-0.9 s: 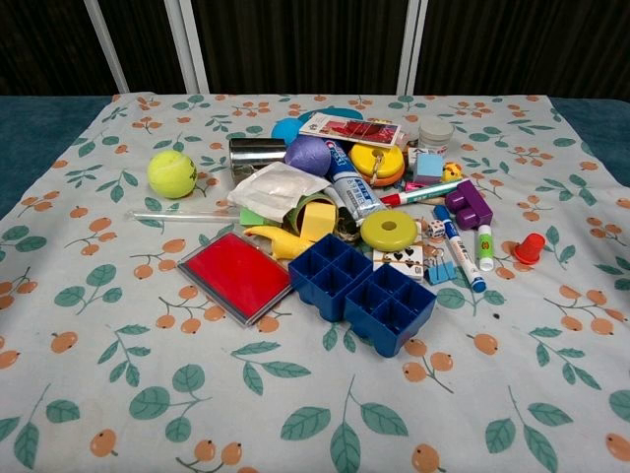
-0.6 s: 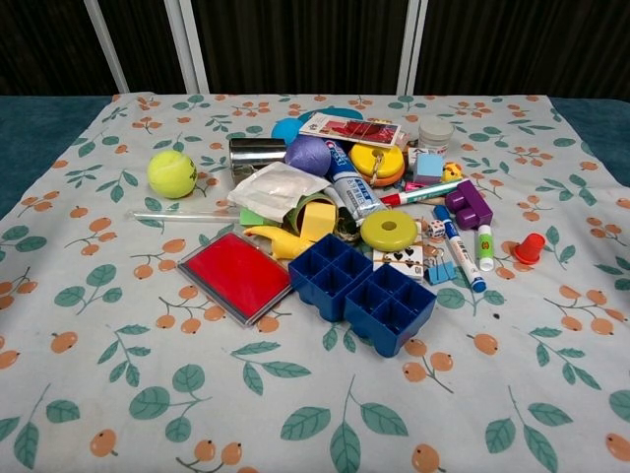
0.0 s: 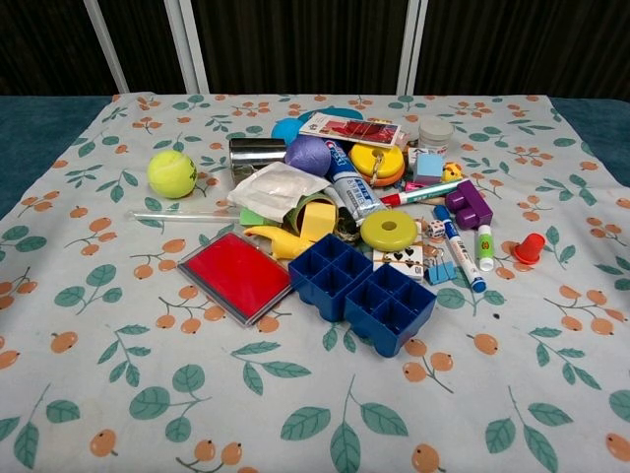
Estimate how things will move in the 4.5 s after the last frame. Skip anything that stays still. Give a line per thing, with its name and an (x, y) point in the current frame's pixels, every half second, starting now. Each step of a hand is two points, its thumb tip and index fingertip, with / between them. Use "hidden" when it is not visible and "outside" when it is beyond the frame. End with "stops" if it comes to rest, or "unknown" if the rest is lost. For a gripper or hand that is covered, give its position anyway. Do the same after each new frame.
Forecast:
small red plastic cup: (530, 248) (530, 248) (530, 248) (530, 248) (530, 248) (530, 248) (530, 248) (528, 244) (532, 207) (560, 119)
right robot hand: outside outside outside (572, 261)/(543, 195) (546, 257)/(536, 221) (540, 260)/(539, 233) (527, 263)/(529, 237) (520, 253)/(523, 234) (523, 215)/(526, 196) (549, 127)/(554, 105)

